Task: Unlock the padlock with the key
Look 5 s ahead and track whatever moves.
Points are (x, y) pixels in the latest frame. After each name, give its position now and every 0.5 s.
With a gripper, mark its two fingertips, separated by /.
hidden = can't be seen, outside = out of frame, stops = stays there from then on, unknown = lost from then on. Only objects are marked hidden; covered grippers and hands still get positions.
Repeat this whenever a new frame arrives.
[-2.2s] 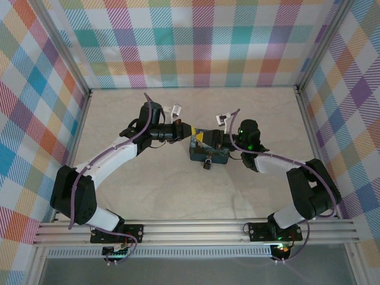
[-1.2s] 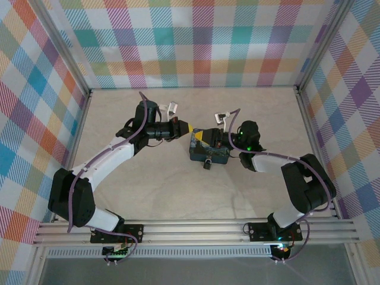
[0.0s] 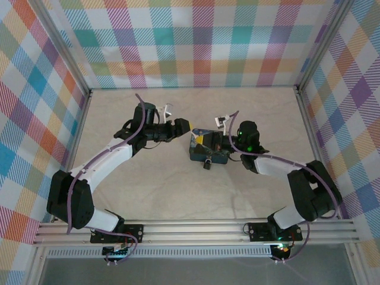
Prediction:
blue painted tin box: (210, 146) (210, 146) (210, 146) (210, 146) (207, 146) (191, 141) (180, 140) (177, 145) (176, 146) stops
small black padlock: (207, 164) (207, 164) hidden hidden hidden hidden hidden (181, 152) stops
silver keys on a ring: (195, 137) (217, 140) (224, 142) (229, 142) (229, 145) (227, 149) (211, 155) (195, 159) (193, 159) (192, 158) (190, 158)
robot's left gripper: (182, 132)/(191, 127) (182, 155)/(196, 151) (195, 167)/(210, 170) (202, 164)/(212, 167) (200, 163)/(206, 165) (181, 151)/(187, 150) (176, 151)/(181, 148) (180, 153)/(184, 149) stops
robot's right gripper: (197, 140)/(197, 140) (218, 141)/(218, 142) (228, 145)/(229, 145) (230, 144)/(230, 144) (231, 147)/(231, 147) (230, 150)/(230, 150) (204, 160)/(204, 160) (195, 160)/(195, 160) (194, 162)/(194, 162) (192, 160)/(192, 160) (191, 160)/(191, 160)

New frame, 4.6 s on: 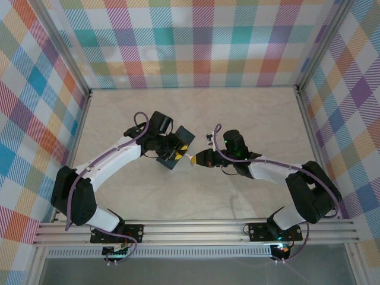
blue painted tin box: (175, 147) (174, 146) (173, 146) (172, 146) (172, 144) (176, 142) (175, 142) (175, 141) (174, 141) (173, 140) (171, 140)
small black padlock: (180, 151) (179, 150) (178, 150) (178, 150) (177, 148) (178, 148) (177, 147) (177, 147) stops
silver keys on a ring: (191, 158) (190, 158) (189, 157) (188, 156) (187, 156) (189, 154) (188, 154) (188, 154) (187, 153) (186, 151) (183, 150)
robot's right gripper: (192, 160)/(192, 160) (191, 160)/(191, 160) (190, 158)/(190, 158) (189, 158)/(189, 158) (187, 157)/(187, 157) (189, 157)/(189, 157) (189, 156)/(189, 156) (188, 155)/(188, 155) (187, 154)/(187, 154) (186, 152)/(186, 152) (184, 151)/(184, 151)

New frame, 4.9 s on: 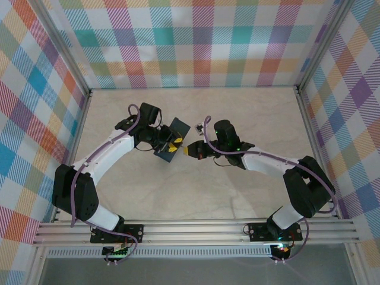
blue painted tin box: (172, 140) (169, 142) (167, 144) (168, 144) (169, 144) (169, 144) (168, 143) (171, 142) (176, 146) stops
robot's right gripper: (184, 151)/(184, 151) (180, 149)/(180, 149) (183, 148)/(188, 145) (187, 162)/(190, 155) (182, 155)/(184, 149) (178, 153)/(180, 148) (179, 150)/(180, 147) (180, 146)/(181, 145) (181, 152)/(183, 150) (183, 148)/(188, 143) (178, 152)/(183, 147)

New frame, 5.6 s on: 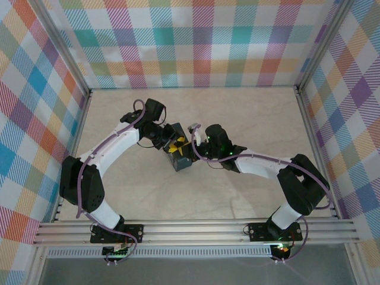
blue painted tin box: (177, 147) (181, 147) (183, 148) (184, 149) stops
small black padlock: (178, 144) (185, 144) (188, 144) (189, 145) (189, 145) (189, 145) (190, 140) stops
robot's left gripper: (177, 147)/(182, 140) (165, 140)/(175, 131) (163, 139)/(173, 132) stops
robot's right gripper: (181, 148)/(182, 147) (186, 147)/(187, 147) (189, 146)/(191, 144) (189, 144)/(195, 139) (187, 139)/(192, 134) (186, 143)/(188, 141) (191, 139)/(192, 139) (189, 139)/(191, 139) (196, 135)/(202, 134) (188, 146)/(195, 138) (189, 144)/(195, 136)

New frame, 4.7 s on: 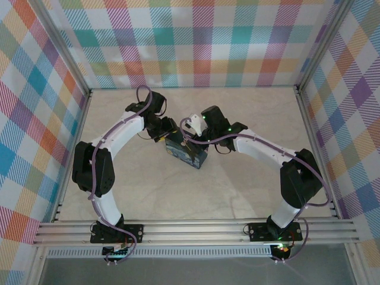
small black padlock: (189, 141) (189, 141) (190, 140) (197, 133) (205, 126) hidden (231, 153) stops
robot's left gripper: (164, 137)/(174, 131) (164, 137)/(174, 131) (164, 137)/(174, 131) (166, 137)/(176, 132) (164, 138)/(175, 132) (160, 132)/(172, 126) (158, 131)/(170, 125) (157, 132)/(170, 126) stops
robot's right gripper: (189, 144)/(196, 135) (190, 144)/(195, 137) (191, 141)/(194, 138) (189, 140)/(192, 138) (193, 131)/(197, 130) (227, 139)/(231, 139) (228, 152)/(236, 152) (204, 139)/(219, 134) (193, 150)/(204, 136) (191, 155)/(200, 142) (185, 149)/(194, 145)

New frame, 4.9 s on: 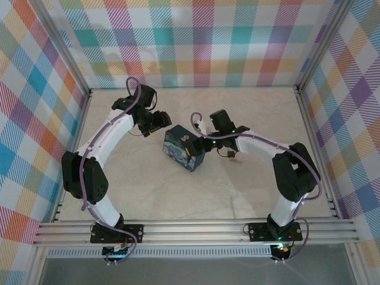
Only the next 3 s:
blue painted tin box: (184, 148) (173, 144) (176, 145) stops
robot's left gripper: (155, 131)/(167, 125) (153, 130)/(165, 124) (151, 131)/(164, 125) (141, 137)/(160, 132) (127, 145)/(146, 147) (122, 143)/(141, 142) (122, 141)/(142, 140)
robot's right gripper: (187, 150)/(196, 144) (176, 146)/(186, 149) (181, 146)/(195, 145) (208, 135)/(225, 131) (248, 140)/(268, 141) (248, 141)/(267, 140) (249, 138)/(268, 137)

